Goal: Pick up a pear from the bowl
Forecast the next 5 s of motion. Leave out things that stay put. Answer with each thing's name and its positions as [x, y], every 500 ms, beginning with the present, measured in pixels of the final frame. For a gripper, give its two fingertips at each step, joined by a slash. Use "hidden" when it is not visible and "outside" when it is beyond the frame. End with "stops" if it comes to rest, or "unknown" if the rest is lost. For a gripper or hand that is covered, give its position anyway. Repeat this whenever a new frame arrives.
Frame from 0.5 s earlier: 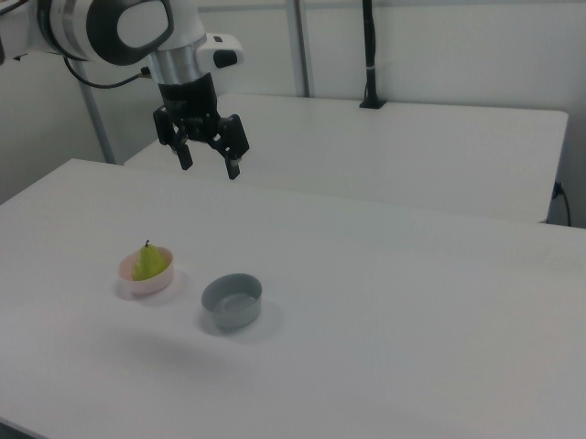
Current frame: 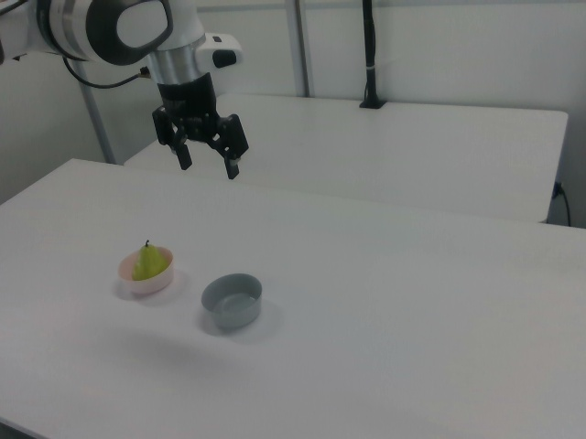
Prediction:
green pear: [149, 264] [149, 264] [149, 264] [149, 264] [149, 264] [149, 264] [149, 264] [149, 260] [149, 255] [164, 248] [204, 239]
gripper: [234, 176]/[190, 168] [234, 176]/[190, 168] [233, 183]/[183, 183] [191, 184]/[141, 186] [161, 209]/[119, 207] [162, 242]/[124, 238] [160, 263]/[124, 259] [158, 267]/[133, 265] [160, 267]/[136, 264] [164, 239]/[140, 236] [185, 202]/[158, 200]

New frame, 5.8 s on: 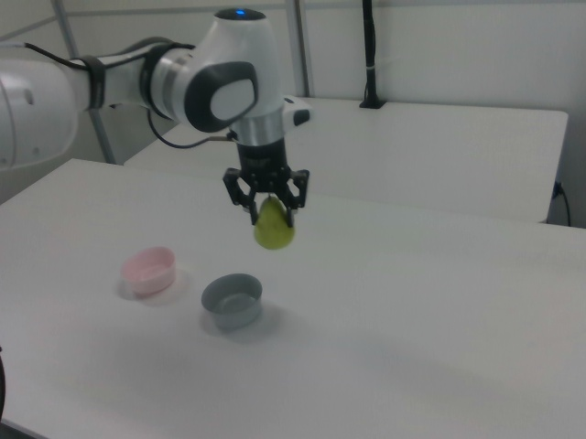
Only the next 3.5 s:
green pear: [273, 224] [298, 252] [323, 280] [334, 291] stops
gripper: [290, 224]/[258, 223] [337, 257]/[308, 254] [348, 286]/[319, 280] [349, 293]/[320, 287] [355, 291]/[313, 283] [343, 255]/[299, 246] [278, 197]/[235, 185] [226, 171]/[184, 160]

